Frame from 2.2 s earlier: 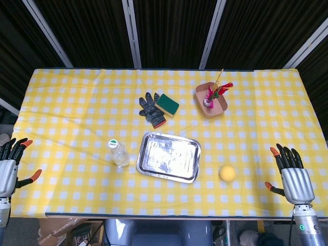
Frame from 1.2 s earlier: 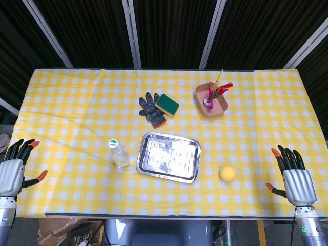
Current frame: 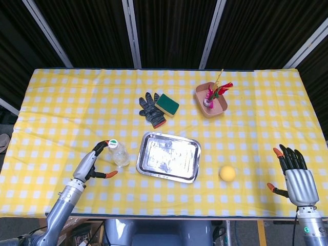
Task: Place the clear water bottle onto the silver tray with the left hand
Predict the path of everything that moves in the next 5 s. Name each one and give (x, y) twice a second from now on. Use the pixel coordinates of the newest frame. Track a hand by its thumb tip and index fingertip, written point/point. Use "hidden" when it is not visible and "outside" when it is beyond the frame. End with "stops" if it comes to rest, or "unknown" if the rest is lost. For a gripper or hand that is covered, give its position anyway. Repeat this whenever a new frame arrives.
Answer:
clear water bottle: (119, 154) (123, 154) (122, 153) (128, 148) (140, 143) (142, 138) (131, 140) (128, 144) (142, 135) (132, 138) (120, 141)
left robot hand: (117, 172)/(112, 141) (128, 166)/(124, 142) (127, 160)/(126, 144) (133, 156)/(135, 140) (145, 152)/(148, 134) (148, 149)/(151, 128) (137, 149)/(139, 131) (134, 153)/(136, 136) (147, 147)/(151, 127) (137, 149)/(140, 128) (125, 150)/(128, 132)

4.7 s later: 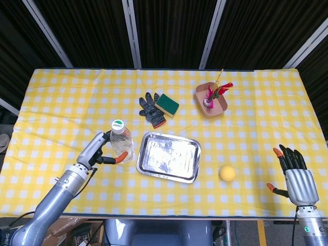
clear water bottle: (122, 142) (118, 140) (159, 153) (109, 148) (135, 159) (105, 150) (124, 146) (156, 146) (163, 147) (163, 151) (162, 152)
left robot hand: (127, 152)/(128, 132) (124, 149)/(127, 132) (164, 163)/(167, 147) (115, 156)/(118, 138) (139, 168)/(141, 151) (111, 158)/(113, 141) (128, 154)/(131, 137) (160, 153)/(162, 137) (167, 154)/(169, 139) (166, 158)/(167, 139) (164, 166)/(164, 139)

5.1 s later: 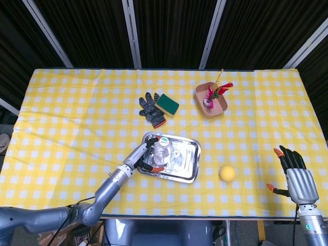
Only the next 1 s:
left robot hand: (164, 168)/(163, 138) (132, 166)/(132, 131) (68, 168)/(65, 137)

